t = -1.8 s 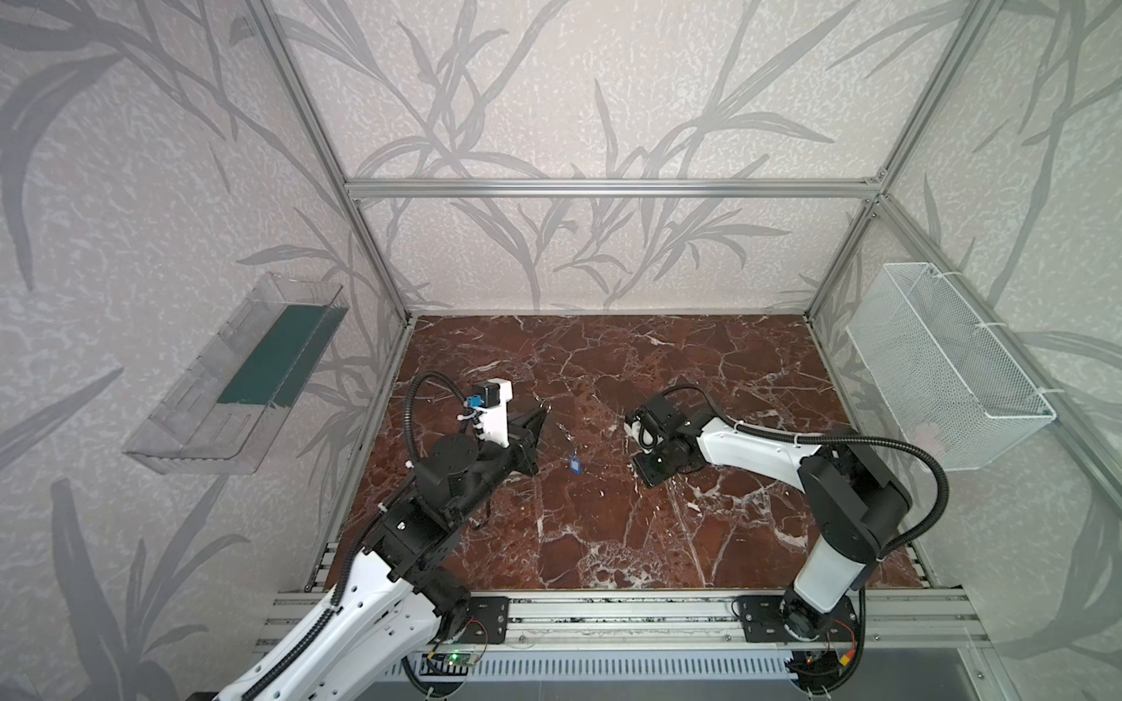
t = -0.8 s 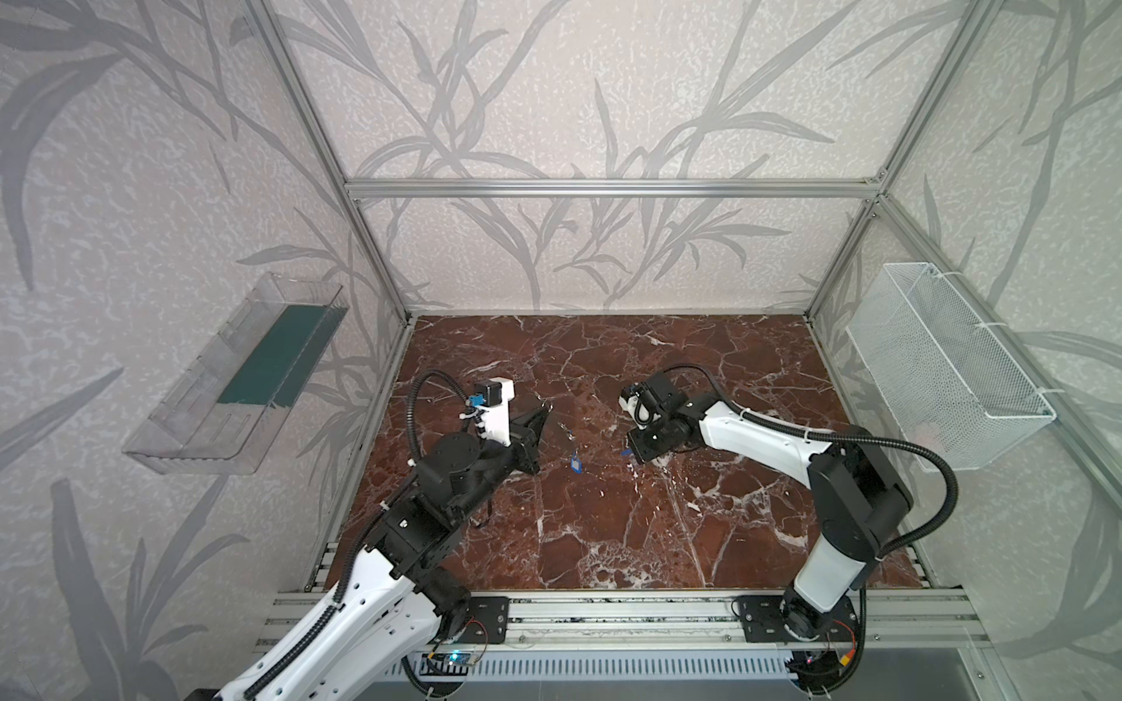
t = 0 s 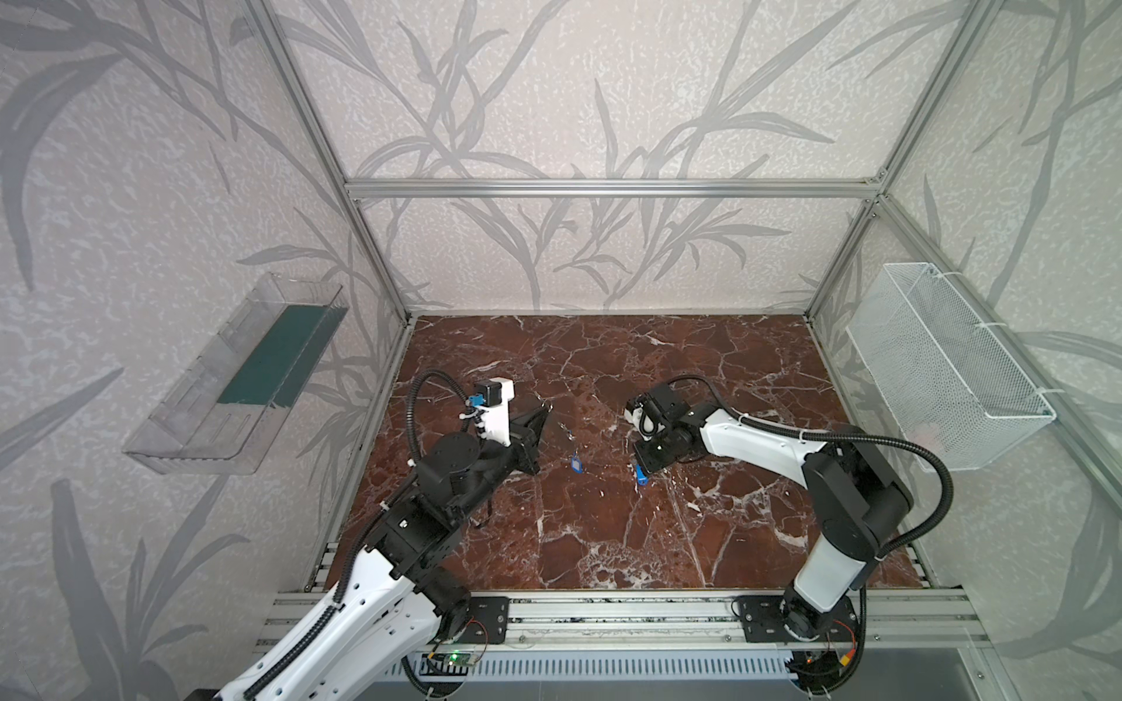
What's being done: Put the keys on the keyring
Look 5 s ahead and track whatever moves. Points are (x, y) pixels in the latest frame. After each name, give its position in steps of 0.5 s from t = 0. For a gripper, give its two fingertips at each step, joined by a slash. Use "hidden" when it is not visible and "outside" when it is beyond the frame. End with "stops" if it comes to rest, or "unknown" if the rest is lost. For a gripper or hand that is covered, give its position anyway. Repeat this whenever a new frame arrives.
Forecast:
blue-headed key: (640, 473) (631, 452) (629, 463) (637, 476) (642, 499) (650, 480) (651, 492) (659, 510) hidden (640, 449) hidden
right gripper: (638, 464)/(645, 470) (631, 447)/(638, 457) (635, 459)/(642, 468) (644, 475)/(651, 483) (649, 496)/(656, 505) (649, 475)/(656, 484) (653, 485)/(660, 494) (653, 483)/(660, 491) (642, 451)/(649, 460) (640, 446)/(648, 455) (645, 457)/(652, 465)

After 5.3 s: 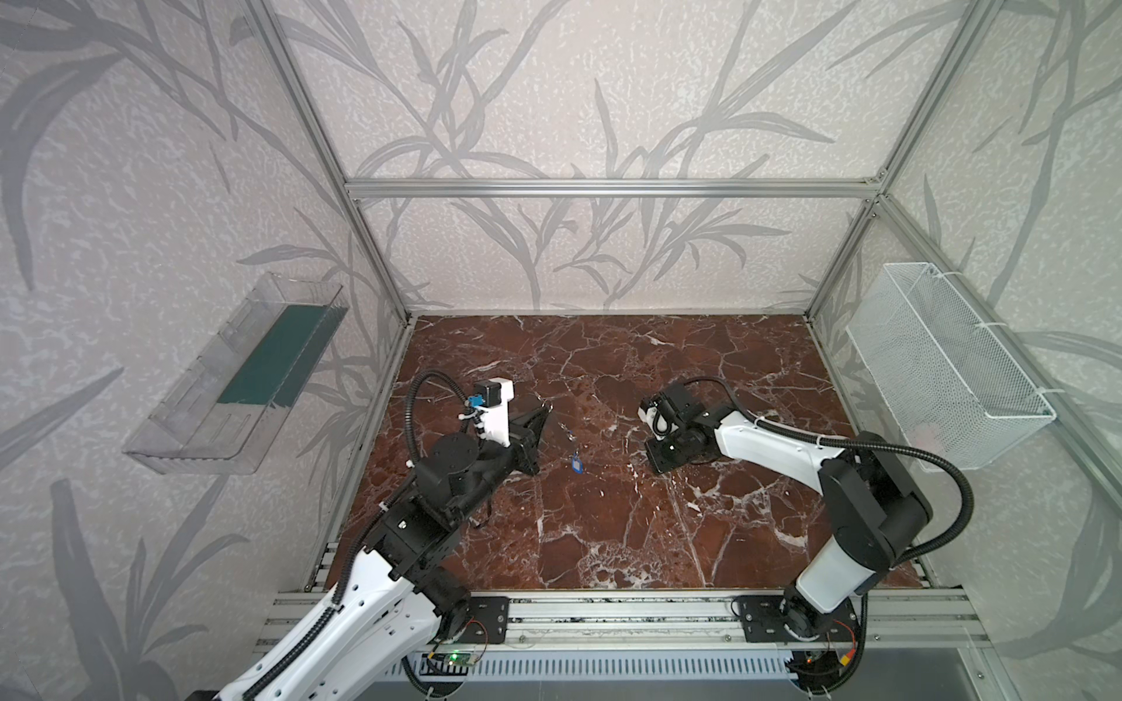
right gripper: (650, 466)/(657, 473) (666, 494)/(673, 501) (667, 496)/(674, 503) (668, 490)/(673, 497) (667, 488)/(672, 492) (666, 487)/(671, 491) (666, 486)/(671, 491) (667, 484)/(672, 489) (668, 487)/(674, 493) (668, 498)/(675, 505) (667, 497)/(674, 504)

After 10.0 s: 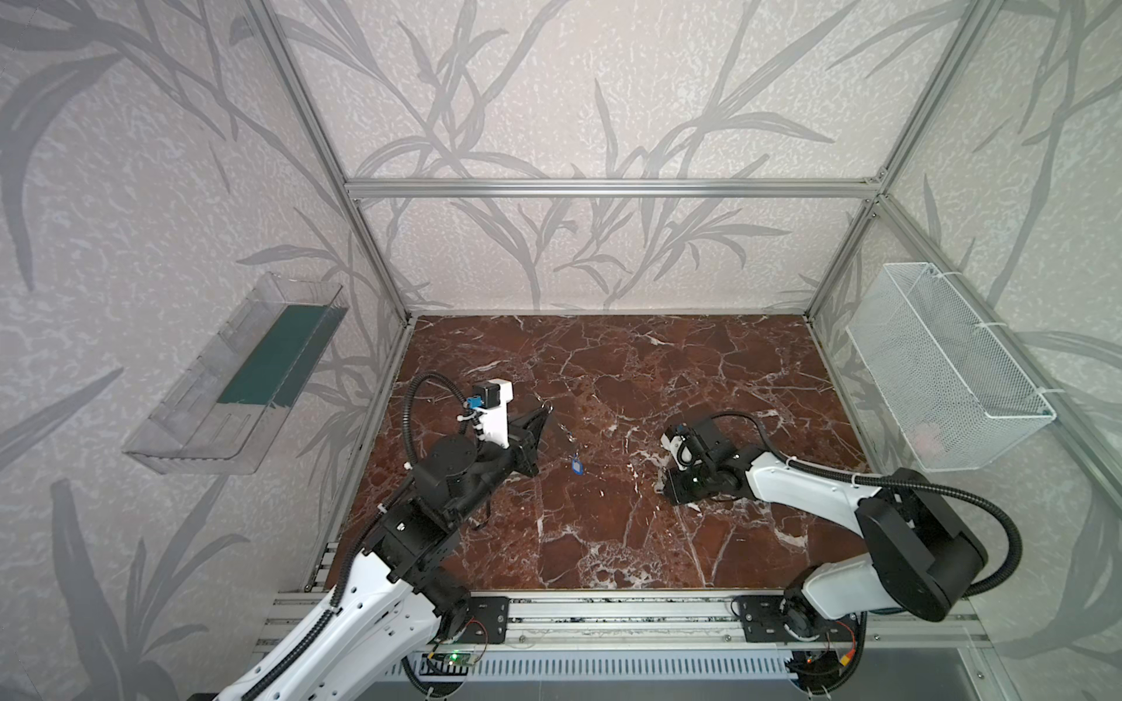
metal keyring with blue tag: (566, 438) (575, 441) (587, 439) (591, 444) stops
blue-headed key: hidden (662, 469) (654, 433) (628, 434) (608, 433) (597, 426) stops
left gripper: (549, 407)/(550, 410) (556, 408)/(558, 411) (572, 406)/(574, 409) (581, 409)/(583, 412) stops
right gripper: (664, 492)/(670, 498) (664, 459)/(667, 464) (655, 425)/(657, 429) (628, 424)/(630, 427) (610, 425)/(611, 429) (600, 419)/(602, 424) stops

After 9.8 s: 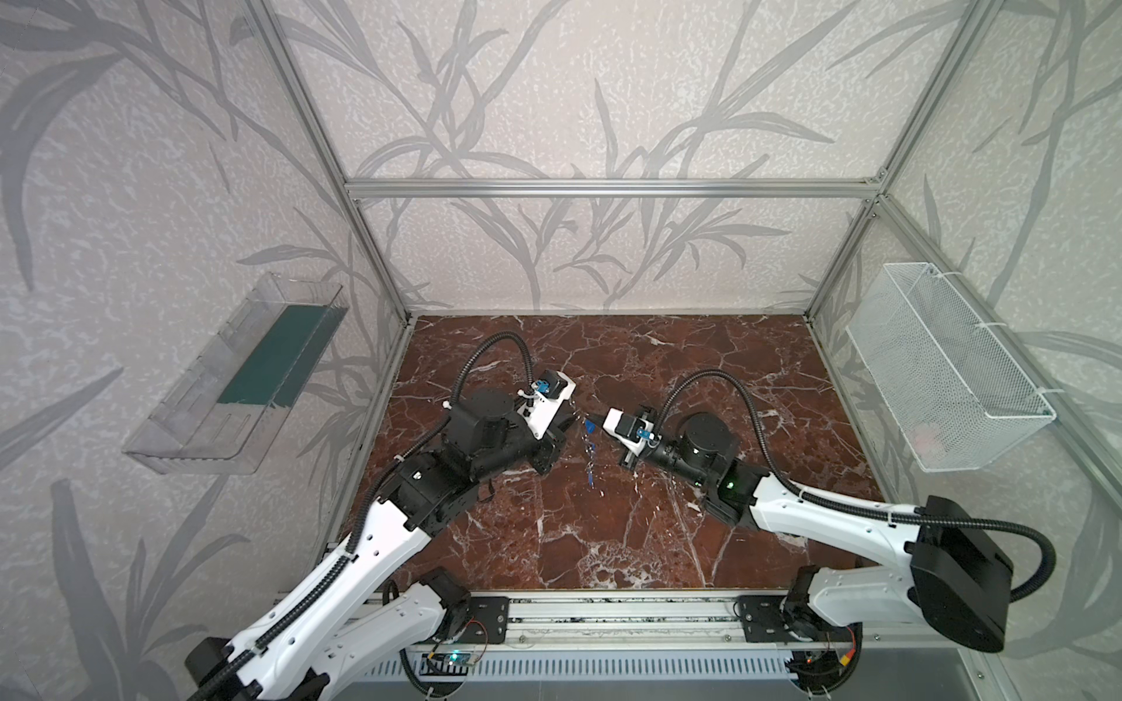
left gripper: (577, 414)/(579, 417) (577, 414)/(579, 417) (577, 414)/(579, 417) (577, 414)/(579, 417) (577, 415)/(579, 418) (576, 414)/(577, 418) (575, 414)/(577, 417) (575, 414)/(577, 417) (575, 414)/(577, 417) (578, 404)/(579, 408) (593, 395)/(594, 399)
right gripper: (593, 419)/(594, 424) (593, 419)/(594, 424) (593, 419)/(594, 424) (591, 418)/(593, 423) (587, 423)/(589, 428) (588, 420)/(590, 425) (588, 418)/(590, 423) (586, 418)/(588, 423) (584, 419)/(586, 424) (600, 413)/(596, 427) (619, 400)/(614, 414)

